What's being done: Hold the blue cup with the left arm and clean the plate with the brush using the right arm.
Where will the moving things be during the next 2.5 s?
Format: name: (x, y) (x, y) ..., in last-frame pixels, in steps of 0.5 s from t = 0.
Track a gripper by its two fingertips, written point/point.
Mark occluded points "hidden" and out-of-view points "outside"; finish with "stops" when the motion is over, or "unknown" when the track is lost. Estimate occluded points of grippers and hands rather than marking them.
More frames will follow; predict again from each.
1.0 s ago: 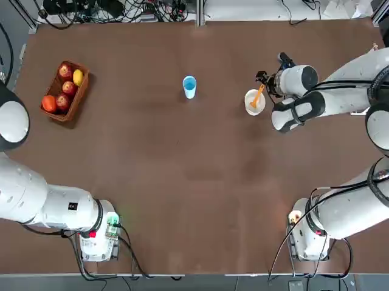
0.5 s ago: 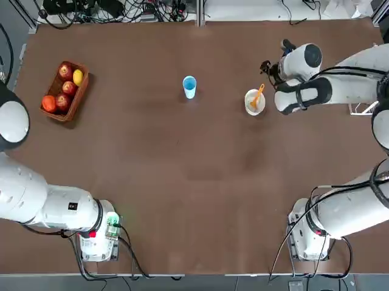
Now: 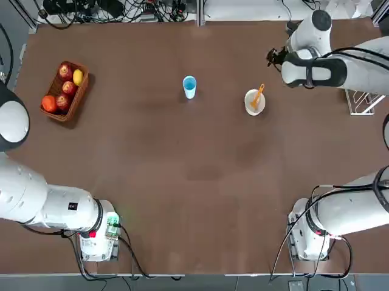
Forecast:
right gripper: (290, 24)/(287, 29) (309, 21)/(308, 25) (327, 18)/(329, 21) (346, 15)/(351, 16) outside outside

